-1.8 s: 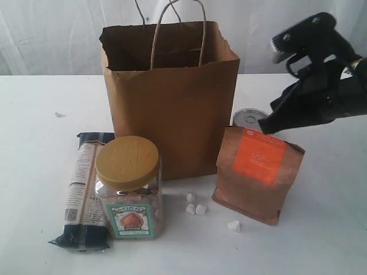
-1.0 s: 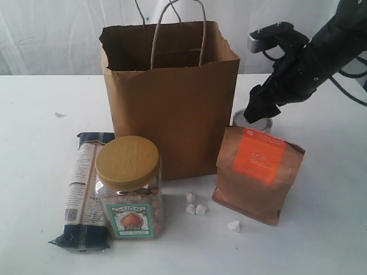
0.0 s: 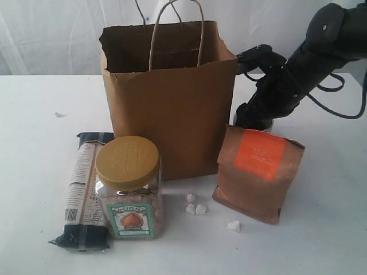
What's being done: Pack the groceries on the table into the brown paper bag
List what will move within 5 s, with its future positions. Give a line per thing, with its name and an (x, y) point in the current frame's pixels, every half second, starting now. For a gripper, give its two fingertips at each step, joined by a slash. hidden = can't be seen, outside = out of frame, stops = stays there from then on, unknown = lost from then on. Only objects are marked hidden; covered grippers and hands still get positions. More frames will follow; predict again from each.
dark can with metal lid: (252, 143) (275, 134) (307, 129) (333, 120) (316, 76) (270, 19) (247, 1) hidden (190, 6) (183, 22) (180, 43)
robot's right gripper: (238, 134)/(262, 118) (257, 123)/(286, 107) (285, 118)/(320, 101) (320, 100)/(364, 81) (292, 43)/(340, 39) outside outside outside outside outside outside

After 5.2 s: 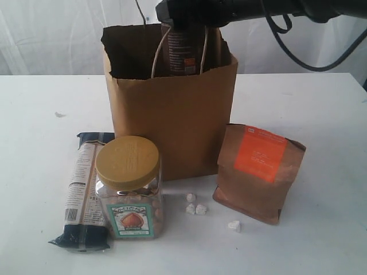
dark can with metal lid: (182, 50) (179, 66) (176, 74) hidden hidden hidden hidden hidden hidden hidden hidden
robot's right gripper: (159, 11)/(197, 5) (154, 35)/(190, 28) (154, 42)/(189, 34) (152, 42)/(191, 34) (150, 41)/(190, 34) outside outside outside outside outside outside

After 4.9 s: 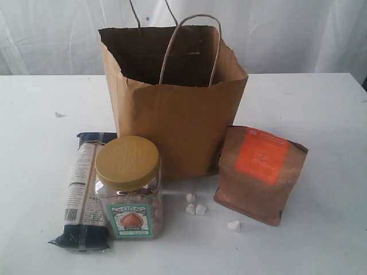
robot's right gripper: outside outside outside outside outside outside outside outside outside outside (283, 146)/(294, 127)

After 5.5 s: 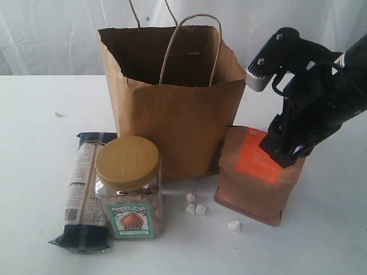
brown pouch with orange label: (260, 175) (260, 175) (259, 177) (273, 170) (260, 115) (221, 45) (193, 12) (182, 35) (178, 57) (183, 69) (183, 69)
robot's right gripper: (263, 148)/(280, 124) (252, 153)/(269, 132) (251, 169)/(267, 149) (270, 155)/(271, 154) (355, 122)/(356, 121) outside outside outside (178, 14)/(196, 6) outside outside

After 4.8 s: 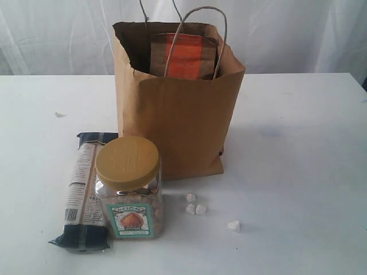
clear nut jar with yellow lid: (130, 188) (130, 188) (130, 188) (130, 188) (130, 188) (132, 186) (141, 181) (151, 175) (163, 172) (181, 178) (181, 179)
robot's right gripper: outside outside (245, 39)/(245, 39) (188, 234)/(188, 234) (26, 234)/(26, 234) (65, 211)/(65, 211) (118, 222)/(118, 222) (77, 199)/(77, 199) (70, 187)/(70, 187) (141, 227)/(141, 227) (113, 212)/(113, 212)

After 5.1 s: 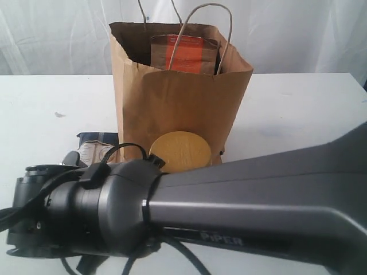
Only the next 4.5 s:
clear nut jar with yellow lid: (181, 179) (192, 182) (203, 184) (205, 184) stops
robot's right gripper: (139, 215)/(139, 215) (101, 208)/(101, 208) (159, 215)/(159, 215) (160, 206)/(160, 206) (151, 175)/(151, 175) (197, 154)/(221, 137) (179, 160)/(228, 123) (161, 141)/(212, 107) (169, 143)/(227, 118) (173, 161)/(230, 137)

